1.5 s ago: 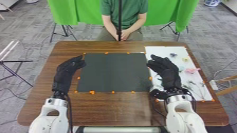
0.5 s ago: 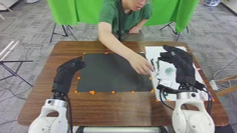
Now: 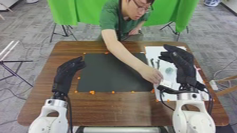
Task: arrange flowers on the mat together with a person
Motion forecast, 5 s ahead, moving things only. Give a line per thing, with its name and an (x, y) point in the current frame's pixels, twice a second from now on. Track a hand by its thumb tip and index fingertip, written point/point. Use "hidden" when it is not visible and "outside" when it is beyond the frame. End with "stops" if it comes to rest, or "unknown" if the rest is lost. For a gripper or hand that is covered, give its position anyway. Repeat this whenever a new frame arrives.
leafy green stem: (162, 87) (127, 85) (93, 82) stops
branched sprig with white tag: (195, 89) (195, 89) (195, 89) (195, 89) (195, 89) (195, 89) (195, 89) (195, 89) (194, 90) (188, 86) (147, 65)
left robot hand: (85, 65)/(82, 57) (85, 65)/(82, 57) (86, 65)/(83, 57) (86, 65)/(83, 57) (86, 65)/(82, 57) (85, 65)/(81, 57) (84, 65)/(81, 57) (84, 66)/(81, 58) (84, 66)/(82, 59) (83, 66)/(80, 58) (75, 68)/(71, 60)
right robot hand: (159, 57)/(164, 45) (155, 60)/(159, 50) (151, 63)/(155, 54) (151, 63)/(155, 54) (152, 63)/(156, 53) (173, 71)/(180, 62) (194, 79)/(203, 73) (194, 85)/(201, 80) (193, 89)/(199, 85) (189, 81)/(195, 79) (149, 59)/(155, 58)
human hand on the left: (159, 80)/(163, 79) (128, 78)/(128, 79) (96, 76)/(94, 80) (95, 63)/(91, 69) (114, 39)/(112, 44) (118, 34)/(118, 38) (117, 31)/(117, 35) (111, 14)/(110, 16) (104, 1)/(101, 0) stops
human hand on the right: (131, 31)/(129, 35) (130, 31)/(128, 35) (129, 31)/(127, 34) (130, 30)/(128, 34) (123, 33)/(123, 37) (122, 34)/(121, 39) stops

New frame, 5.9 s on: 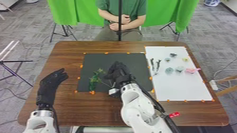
branched sprig with white tag: (103, 78) (106, 78) (108, 79) (110, 81) stops
forked dark green stem: (156, 67) (156, 67) (156, 67) (156, 67) (156, 67) (156, 67) (156, 67) (155, 67) (151, 66) (136, 78) (132, 81)
left robot hand: (68, 76)/(64, 69) (69, 77)/(65, 69) (69, 77)/(66, 69) (70, 77)/(66, 69) (71, 76)/(68, 69) (76, 72)/(73, 65) (79, 71)/(75, 64) stops
right robot hand: (104, 77)/(109, 72) (108, 77)/(113, 72) (109, 77)/(115, 73) (108, 77)/(115, 72) (120, 62)/(128, 56) (158, 53)/(167, 39) (165, 67)/(175, 54) (165, 68)/(173, 55) (166, 69)/(175, 57) stops
human hand on the left: (128, 16)/(130, 20) (128, 17)/(130, 20) (128, 18)/(130, 21) (128, 20)/(129, 23) (127, 22)/(128, 25) (123, 20)/(125, 24) (112, 31)/(113, 35) (147, 60)/(148, 67) (147, 61)/(148, 65) (135, 73)/(133, 78) (134, 74)/(128, 77)
human hand on the right: (112, 24)/(110, 27) (112, 24)/(110, 27) (112, 24)/(110, 27) (112, 25)/(110, 28) (112, 27)/(109, 29) (112, 27)/(110, 29) (113, 28)/(110, 30) (112, 30)/(110, 32) stops

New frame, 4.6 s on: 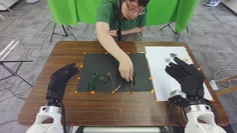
round ruffled teal flower: hidden hidden hidden (169, 71) (169, 71) (169, 71) (169, 71) (152, 67) (113, 53) (87, 63) (81, 75)
left robot hand: (79, 71)/(75, 64) (78, 70)/(74, 63) (78, 70)/(74, 63) (78, 70)/(74, 63) (78, 70)/(74, 63) (78, 71)/(74, 63) (78, 71)/(74, 64) (72, 71)/(67, 64) (58, 72)/(52, 65) (54, 71)/(47, 64) (56, 70)/(48, 63)
right robot hand: (166, 69)/(174, 58) (165, 69)/(174, 58) (165, 69)/(173, 57) (165, 64)/(169, 54) (166, 65)/(167, 57) (166, 72)/(168, 63) (166, 75)/(167, 68) (150, 69)/(150, 62) (113, 55)/(111, 48) (88, 65)/(82, 58) (81, 76)/(75, 69)
human hand on the left: (131, 76)/(129, 81) (135, 73)/(128, 76) (118, 40)/(115, 44) (112, 27)/(110, 32) stops

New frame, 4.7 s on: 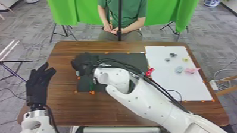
round ruffled teal flower: (79, 73) (82, 76) (85, 79) (87, 81) stops
left robot hand: (55, 71)/(47, 63) (57, 70)/(49, 63) (58, 70)/(50, 63) (58, 70)/(50, 63) (59, 71)/(51, 63) (62, 71)/(55, 64) (69, 71)/(64, 63) (75, 70)/(70, 63) stops
right robot hand: (80, 75)/(74, 68) (82, 77)/(76, 70) (84, 80)/(79, 73) (84, 79)/(79, 71) (86, 66)/(82, 58) (121, 39)/(123, 26) (163, 51)/(172, 36) (164, 67)/(174, 55) (162, 67)/(173, 56) stops
human hand on the left: (112, 27)/(110, 31) (112, 27)/(110, 31) (112, 27)/(110, 31) (112, 27)/(110, 31) (112, 27)/(110, 31) outside (112, 26)/(111, 31) (99, 27)/(98, 32) (146, 57)/(146, 62) (170, 66)/(172, 70) (175, 68)/(177, 71)
human hand on the right: (114, 29)/(111, 32) (114, 29)/(111, 32) (114, 29)/(111, 32) (114, 29)/(111, 32) (114, 29)/(111, 32) outside (114, 29)/(112, 32) (114, 29)/(111, 32) (115, 32)/(113, 35) (119, 35)/(116, 37) (120, 35)/(117, 37)

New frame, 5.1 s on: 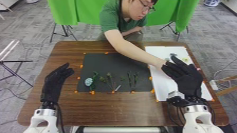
pink lily: (192, 71) (192, 71) (192, 71) (192, 71) (192, 71) hidden (192, 71) (192, 71) (191, 71) (184, 63) (168, 51)
right robot hand: (161, 68)/(172, 57) (161, 67)/(172, 56) (161, 67)/(172, 56) (161, 67)/(172, 56) (161, 68)/(171, 56) (167, 65)/(174, 54) (188, 51)/(190, 41) (189, 65)/(191, 57) (190, 74)/(191, 67) (185, 65)/(185, 59) (168, 53)/(168, 47)
human hand on the left: (176, 68)/(178, 72) (175, 67)/(177, 71) (122, 64)/(120, 66) (98, 62)/(91, 63) (109, 41)/(105, 44) (118, 29)/(116, 34) (112, 25)/(110, 29) stops
human hand on the right: (120, 35)/(117, 37) (120, 34)/(117, 37) (115, 33)/(112, 36) (113, 32)/(110, 35) (114, 31)/(111, 34) (118, 31)/(116, 34) (114, 30)/(112, 33) stops

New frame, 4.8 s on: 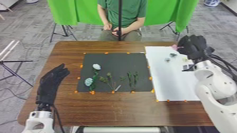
pink lily: (178, 47) (153, 56) (127, 65) (102, 74) (105, 75) stops
left robot hand: (69, 72)/(64, 64) (70, 71)/(64, 64) (71, 71)/(65, 63) (71, 71)/(66, 63) (71, 70)/(66, 63) (72, 70)/(67, 62) (75, 71)/(71, 64) (78, 72)/(74, 64) stops
right robot hand: (178, 50)/(178, 44) (153, 58)/(152, 52) (128, 66)/(126, 60) (103, 75)/(100, 67) (105, 76)/(100, 67) (120, 53)/(115, 43) (147, 55)/(151, 43) (160, 65)/(171, 52) (160, 65)/(172, 53) (159, 66)/(170, 54) (158, 66)/(168, 55)
human hand on the left: (112, 26)/(110, 30) (112, 26)/(110, 30) (112, 26)/(110, 30) (111, 26)/(110, 30) (112, 26)/(110, 30) (112, 26)/(110, 30) (108, 25)/(107, 29) (103, 28)/(103, 33) (142, 46)/(142, 51) (151, 63)/(152, 66) (121, 74)/(125, 74)
human hand on the right: (115, 29)/(112, 33) (115, 29)/(112, 33) (115, 29)/(112, 33) (115, 28)/(112, 33) (115, 29)/(112, 33) (115, 29)/(112, 33) (115, 29)/(113, 33) (115, 30)/(112, 33) (116, 32)/(114, 35) (116, 34)/(113, 36) (113, 33)/(110, 36)

